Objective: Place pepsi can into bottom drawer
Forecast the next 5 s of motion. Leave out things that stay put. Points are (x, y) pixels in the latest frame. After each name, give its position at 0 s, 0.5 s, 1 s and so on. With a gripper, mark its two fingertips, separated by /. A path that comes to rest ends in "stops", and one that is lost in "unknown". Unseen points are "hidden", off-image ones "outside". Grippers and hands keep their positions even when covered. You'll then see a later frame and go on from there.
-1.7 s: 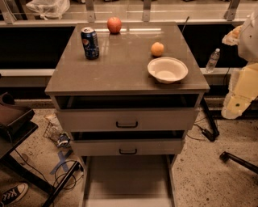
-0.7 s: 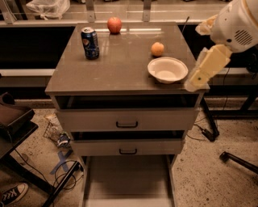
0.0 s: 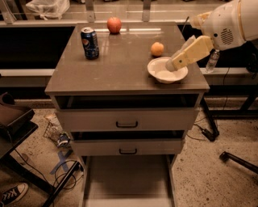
robot gripper: (169, 68)/(191, 23) (167, 66)/(191, 21) (158, 61)/(189, 22) (137, 50)/(166, 25) (125, 42)/(152, 25) (121, 37)/(145, 23) (112, 38)/(134, 24) (97, 39)/(115, 25) (87, 39)/(103, 26) (81, 40)/(96, 27) (77, 41)/(92, 29)

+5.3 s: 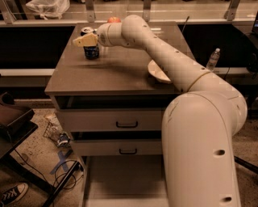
blue pepsi can: (90, 43) (90, 43) (89, 38) (87, 31) (85, 24) (86, 15) (88, 14) (100, 49) (108, 78) (106, 84) (111, 101)
robot gripper: (75, 42)/(89, 31) (79, 39)/(90, 32) (78, 33)/(90, 28) (76, 26)/(88, 20) (73, 19)/(87, 13) (70, 8)/(87, 3) (68, 5)/(88, 1) (82, 45)/(102, 37) (92, 75)/(111, 67) (92, 81)/(112, 70) (98, 100)/(117, 87)

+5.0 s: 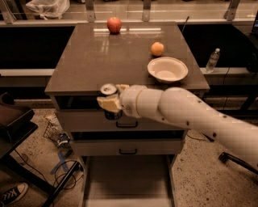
blue pepsi can: (111, 101) (119, 125) (123, 137) (125, 143) (127, 148) (133, 158) (135, 161) (134, 166) (132, 170) (129, 173) (124, 176)
robot gripper: (98, 100)/(117, 87) (108, 126)/(124, 110) (113, 139)/(128, 122) (115, 144)/(129, 128) (118, 150)/(131, 135) (125, 161)/(136, 146) (127, 164)/(137, 150) (127, 169)/(136, 155) (126, 173)/(135, 160) (123, 177)/(131, 164) (118, 180)/(126, 167)

